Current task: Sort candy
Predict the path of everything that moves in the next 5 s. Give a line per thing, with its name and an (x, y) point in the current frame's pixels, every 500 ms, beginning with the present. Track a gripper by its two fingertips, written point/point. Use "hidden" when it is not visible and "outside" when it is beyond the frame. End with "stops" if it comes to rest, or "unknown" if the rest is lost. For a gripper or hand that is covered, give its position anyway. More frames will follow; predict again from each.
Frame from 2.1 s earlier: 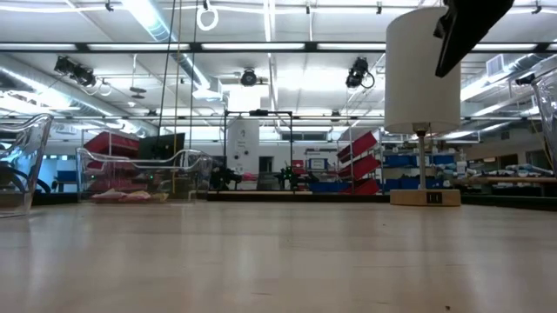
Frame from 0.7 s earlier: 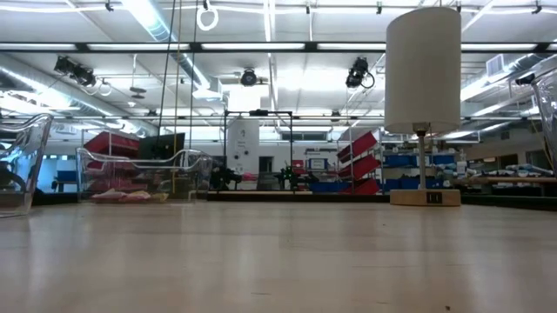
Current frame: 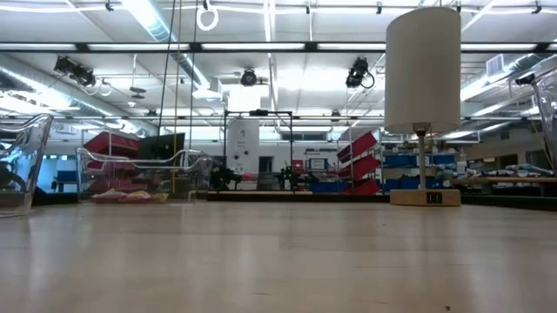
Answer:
clear bin with green and pink candy: (14, 165) (14, 165) (14, 165) (14, 165) (14, 165) (14, 165) (14, 165) (15, 165) (21, 167) (39, 168) (55, 167)
robot's left gripper: outside outside outside outside outside (131, 36)/(127, 32) outside (3, 133)/(3, 133) (48, 141)/(48, 141) (117, 136)/(117, 136) (169, 101)/(169, 101)
robot's right gripper: outside outside outside outside outside (399, 23)/(399, 23) (459, 23)/(459, 23) (454, 28)/(454, 28) (445, 27)/(445, 27) (438, 16)/(438, 16) (427, 17)/(427, 17)

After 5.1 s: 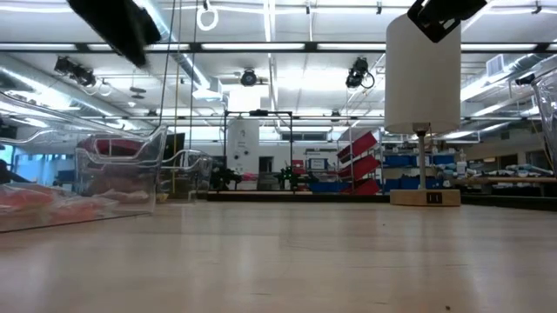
clear bin with green and pink candy: (57, 167) (57, 167) (60, 167) (76, 161) (84, 161) (89, 161) stops
robot's left gripper: (152, 76)/(151, 76) outside outside outside (43, 112)/(43, 112) (74, 46)/(74, 46) (186, 43)/(186, 43) (215, 81)/(215, 81) (206, 114)/(206, 114) (203, 142)/(203, 142) (206, 153)/(206, 153)
robot's right gripper: (427, 17)/(427, 17) (421, 8)/(421, 8) (419, 4)/(419, 4) outside (413, 1)/(413, 1) (382, 24)/(382, 24) (384, 34)/(384, 34) (389, 41)/(389, 41) (392, 45)/(392, 45) stops

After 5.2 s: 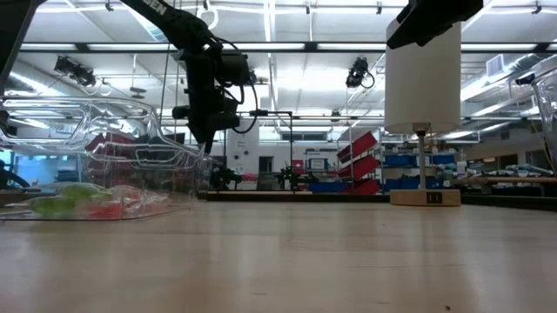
clear bin with yellow and red candy: (144, 177) (145, 177) (150, 177) (158, 177) (165, 177) (173, 177) (183, 176) (193, 176) (197, 176) (201, 175) (208, 175)
robot's left gripper: (206, 153)/(206, 153) (208, 154)/(208, 154) (211, 154)/(211, 154) (211, 148)/(211, 148) (211, 163)/(211, 163) (220, 168)/(220, 168) (230, 167)/(230, 167) (242, 161)/(242, 161) (260, 144)/(260, 144) (258, 148)/(258, 148) (262, 146)/(262, 146)

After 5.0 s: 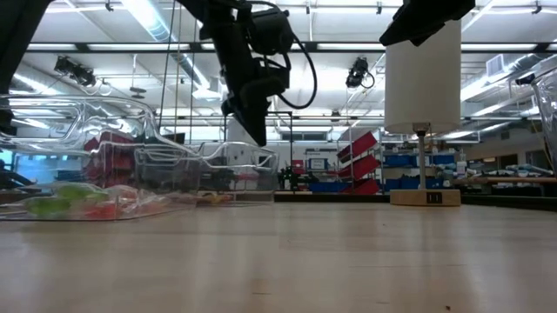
clear bin with yellow and red candy: (208, 175) (233, 174) (249, 174) (249, 174) (250, 174) (253, 173) (260, 171) (266, 169) (266, 167) (262, 163) (256, 162)
robot's left gripper: (262, 146)/(262, 146) (267, 143)/(267, 143) (268, 140)/(268, 140) (266, 135)/(266, 135) (263, 149)/(263, 149) (265, 148)/(265, 148) (266, 145)/(266, 145) (263, 139)/(263, 139) (259, 134)/(259, 134) (246, 128)/(246, 128) (218, 132)/(218, 132)

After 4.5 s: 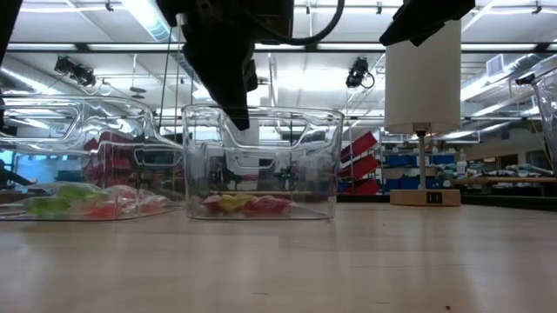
clear bin with yellow and red candy: (262, 163) (256, 162) (250, 161) (244, 160) stops
clear bin with orange candy: (550, 126) (550, 126) (550, 126) (550, 126) (550, 126) (550, 126) (547, 132) (542, 143) (522, 154) (479, 166) (464, 168)
robot's left gripper: (246, 128)/(246, 128) (218, 132)/(218, 132) (209, 116)/(209, 116) (183, 120)/(183, 120) (229, 100)/(229, 100) (256, 41)/(256, 41) (230, 31)/(230, 31) (188, 2)/(188, 2) outside outside outside
robot's right gripper: (384, 42)/(384, 42) (384, 42)/(384, 42) (384, 41)/(384, 41) (384, 41)/(384, 41) (377, 50)/(377, 50) (407, 43)/(407, 43) outside outside (473, 134)/(473, 134) (398, 148)/(398, 148) (386, 158)/(386, 158)

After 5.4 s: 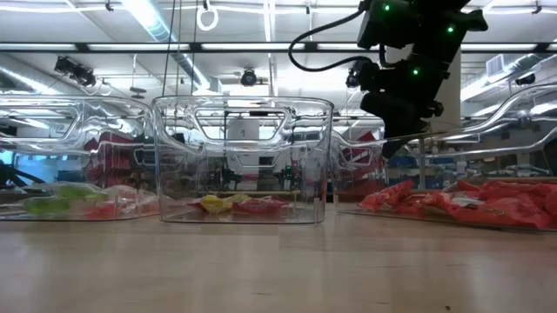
clear bin with orange candy: (458, 167) (458, 167) (458, 167) (458, 167) (447, 166) (439, 166) (436, 166) (436, 166) (434, 166) (428, 165) (425, 164)
robot's right gripper: (386, 157)/(386, 157) (405, 98)/(405, 98) outside outside outside (490, 99)/(490, 99) (526, 83)/(526, 83) outside (541, 139)/(541, 139) (529, 140)/(529, 140) (520, 135)/(520, 135)

